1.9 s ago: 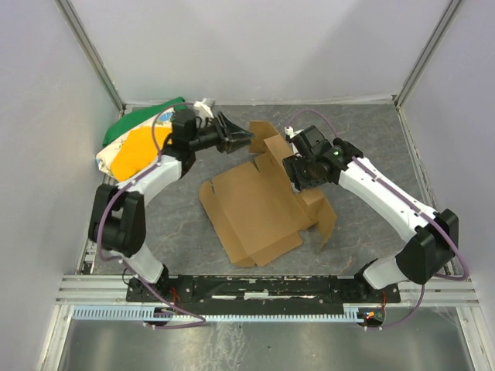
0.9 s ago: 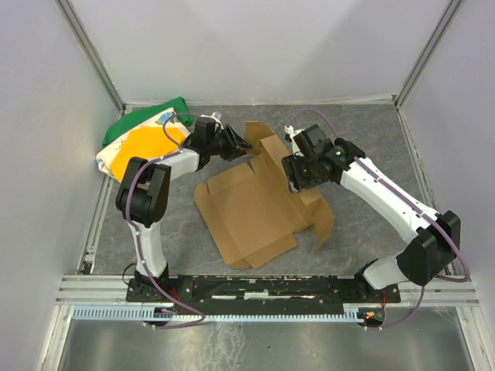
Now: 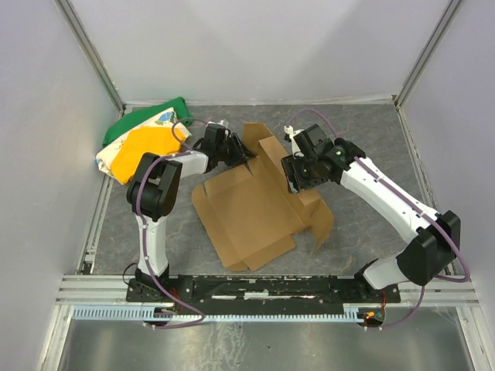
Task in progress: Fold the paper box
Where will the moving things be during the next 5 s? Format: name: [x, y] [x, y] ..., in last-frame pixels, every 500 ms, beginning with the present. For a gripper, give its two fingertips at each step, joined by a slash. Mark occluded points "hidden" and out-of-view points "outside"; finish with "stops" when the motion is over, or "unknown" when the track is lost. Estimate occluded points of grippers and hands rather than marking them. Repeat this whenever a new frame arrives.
robot's left gripper: [248, 160]/[254, 156] [251, 171]/[257, 169] [251, 172]/[258, 170] [248, 183]/[256, 183] [229, 172]/[240, 171] [200, 135]/[212, 130] [219, 103]/[227, 98] [216, 134]/[227, 128] [221, 127]/[234, 127] [224, 133]/[234, 135] [231, 133]/[239, 135]
robot's right gripper: [289, 190]/[307, 184] [288, 191]/[305, 185] [286, 193]/[303, 186] [282, 194]/[299, 186] [282, 194]/[299, 186] stops

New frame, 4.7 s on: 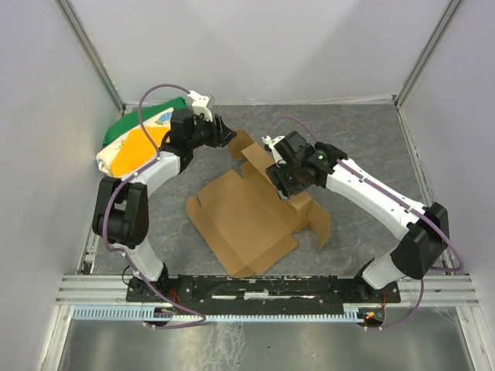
brown cardboard box: [256, 210] [255, 209] [254, 209] [254, 208] [254, 204] [254, 201] stops
robot's left gripper: [226, 132]/[236, 134] [234, 134]/[238, 135] [233, 137]/[235, 137] [236, 136]/[237, 136] [239, 129]/[240, 129] [242, 126]/[243, 126] [244, 125]/[246, 124] [242, 130]/[243, 129] [236, 135]/[246, 130] [226, 156]/[226, 156] [230, 163]/[230, 163]
robot's right gripper: [280, 197]/[295, 188] [280, 196]/[296, 186] [280, 192]/[296, 183] [282, 190]/[298, 181] [281, 189]/[297, 180] [282, 188]/[298, 178] stops

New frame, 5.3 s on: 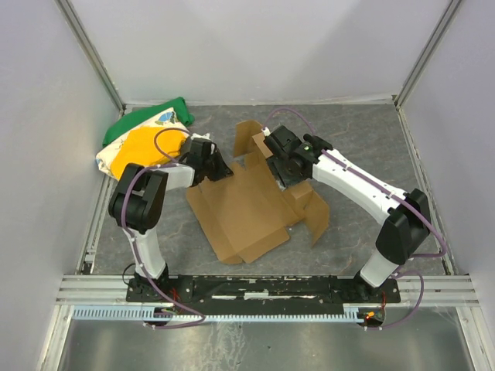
robot's left gripper: [232, 173]/[232, 173] [236, 166]/[236, 166] [232, 167]/[233, 167] [233, 137]/[240, 134] [230, 143]/[238, 141] [227, 160]/[236, 157] [232, 134]/[242, 132] [239, 139]/[243, 139] [240, 141]/[242, 141] [237, 150]/[239, 150] [234, 139]/[243, 137]

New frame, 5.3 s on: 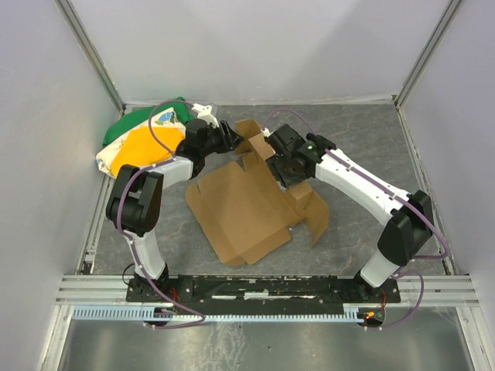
robot's left gripper: [234, 140]/[244, 138] [235, 139]/[245, 138] [242, 137]/[247, 137] [244, 137]/[246, 137] [241, 145]/[242, 145] [249, 165]/[250, 165] [243, 178]/[251, 178] [221, 163]/[233, 165] [227, 156]/[238, 161] [240, 151]/[247, 158] [243, 151]/[249, 158]
robot's right gripper: [283, 187]/[300, 178] [286, 184]/[303, 177] [290, 182]/[306, 175] [289, 182]/[306, 175] [289, 182]/[306, 175] [284, 186]/[300, 178] [278, 192]/[294, 183] [276, 195]/[291, 188] stops

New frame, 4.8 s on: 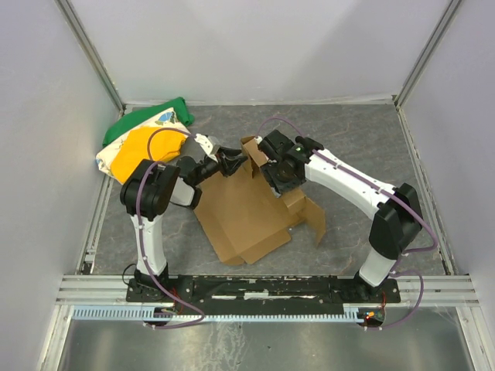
brown cardboard box: [254, 204] [255, 206] [254, 207] [254, 209] [254, 211] [253, 214] [259, 213] [265, 207] [263, 206] [262, 209] [260, 211]
robot's left gripper: [243, 151]/[248, 157] [246, 154]/[251, 161] [250, 155]/[255, 163] [252, 156]/[256, 164] [255, 161]/[256, 161] [257, 164]/[257, 165] [252, 163]/[252, 163] [231, 157]/[231, 157] [224, 167]/[224, 167] [214, 174]/[225, 175] [204, 154]/[218, 157]
robot's right gripper: [277, 196]/[292, 189] [280, 196]/[295, 190] [278, 199]/[292, 193] [279, 199]/[293, 194] [276, 204]/[291, 199] [268, 204]/[289, 196] [285, 177]/[312, 171] [319, 171]/[350, 174] [332, 173]/[362, 181] [330, 176]/[361, 182] [331, 181]/[361, 187]

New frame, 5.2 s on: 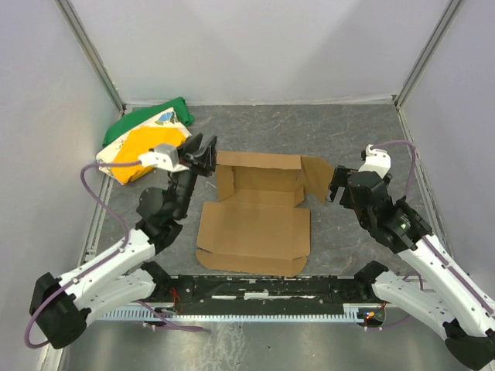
robot's left gripper: [203, 133]/[217, 136] [218, 169]/[230, 173] [208, 188]/[220, 192] [208, 192]/[223, 196] [217, 182]/[231, 186] [222, 178]/[223, 178] [228, 170]/[228, 170] [227, 173]/[227, 173] [204, 196]/[225, 190] [204, 188]/[225, 184] [215, 184]/[237, 185]
robot's right gripper: [330, 183]/[360, 189] [329, 189]/[359, 194] [314, 187]/[340, 186] [259, 131]/[271, 129] [260, 142]/[271, 140] [264, 161]/[273, 159] [263, 163]/[272, 162] [263, 164]/[271, 163] [258, 170]/[267, 168] [258, 168]/[266, 166] [258, 166]/[267, 164]

